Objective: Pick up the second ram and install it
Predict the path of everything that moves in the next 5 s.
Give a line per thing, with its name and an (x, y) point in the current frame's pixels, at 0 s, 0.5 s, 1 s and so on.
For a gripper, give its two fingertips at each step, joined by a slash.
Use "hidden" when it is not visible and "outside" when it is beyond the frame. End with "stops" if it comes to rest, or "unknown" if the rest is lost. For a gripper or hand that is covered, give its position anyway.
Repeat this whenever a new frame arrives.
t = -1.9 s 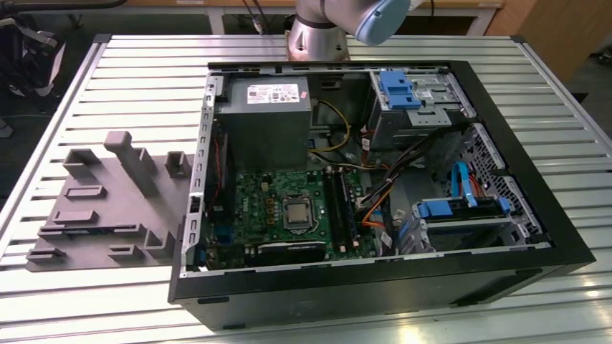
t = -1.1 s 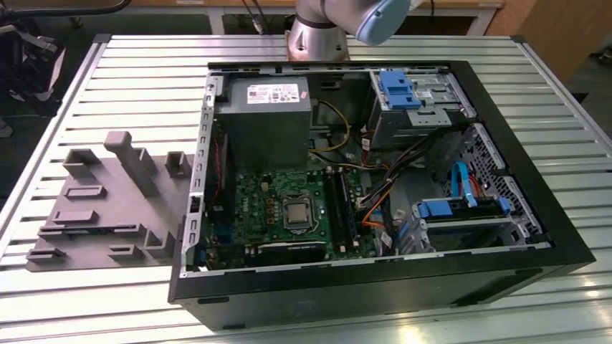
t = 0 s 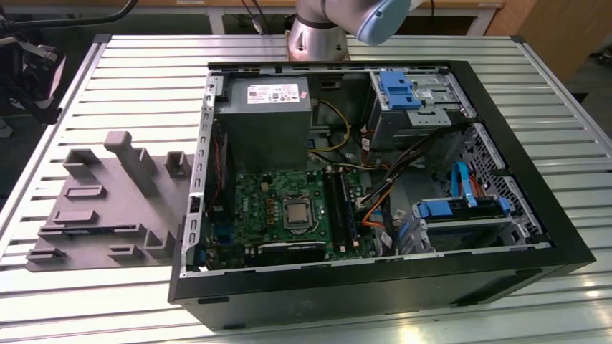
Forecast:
gripper: (56, 124)/(55, 124) (56, 128)/(55, 128) (56, 132)/(55, 132) (56, 136)/(55, 136) (55, 140)/(55, 140) (55, 145)/(54, 145) (54, 150)/(54, 150) (54, 155)/(54, 155) (54, 159)/(54, 159) (54, 164)/(54, 164) (54, 167)/(54, 167)

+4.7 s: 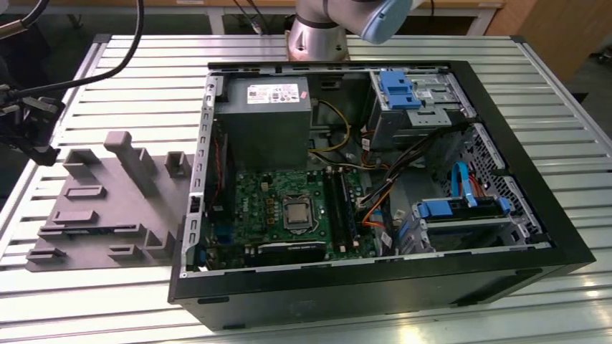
gripper: (54, 165)/(54, 165) (55, 169)/(54, 169) (55, 171)/(55, 171) (56, 174)/(55, 174) (57, 177)/(56, 177) stops

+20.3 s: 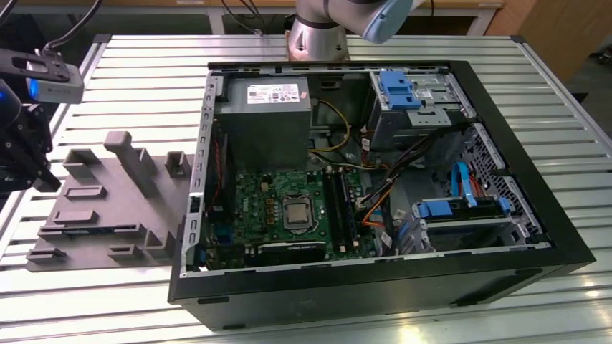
gripper: (55, 192)/(55, 193) (56, 193)/(56, 194) (57, 194)/(57, 195) (59, 196)/(59, 196) (61, 197)/(60, 197) (62, 198)/(62, 198) (63, 199)/(63, 199) (64, 200)/(64, 200) stops

